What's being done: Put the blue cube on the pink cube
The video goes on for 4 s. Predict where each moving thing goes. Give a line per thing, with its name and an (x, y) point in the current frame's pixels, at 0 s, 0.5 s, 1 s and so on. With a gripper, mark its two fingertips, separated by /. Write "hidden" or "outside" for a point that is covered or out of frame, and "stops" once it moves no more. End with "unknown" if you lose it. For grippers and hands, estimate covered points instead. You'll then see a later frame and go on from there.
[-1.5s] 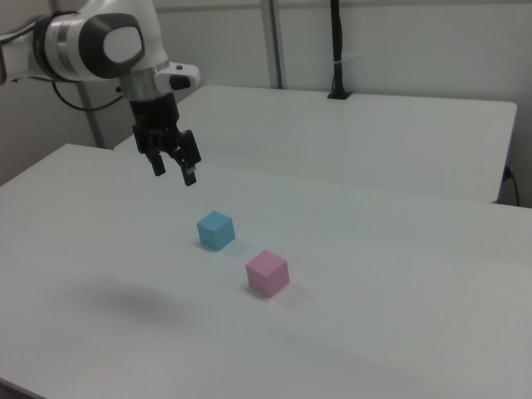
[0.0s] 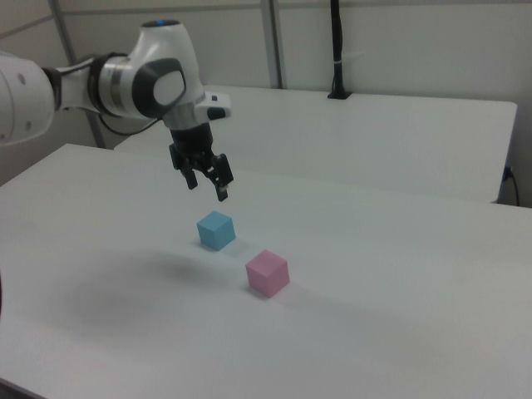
blue cube: (216, 230) (216, 230) (216, 230) (220, 230) (241, 227) (256, 230) (260, 241) (263, 253) (263, 254)
gripper: (223, 199)/(195, 188) (232, 225)/(205, 214) (226, 229)/(200, 218) (223, 232)/(207, 225) (239, 222)/(222, 217) (267, 238)/(249, 232) (270, 250)/(249, 244) (284, 232)/(251, 223) (218, 195)/(189, 187)

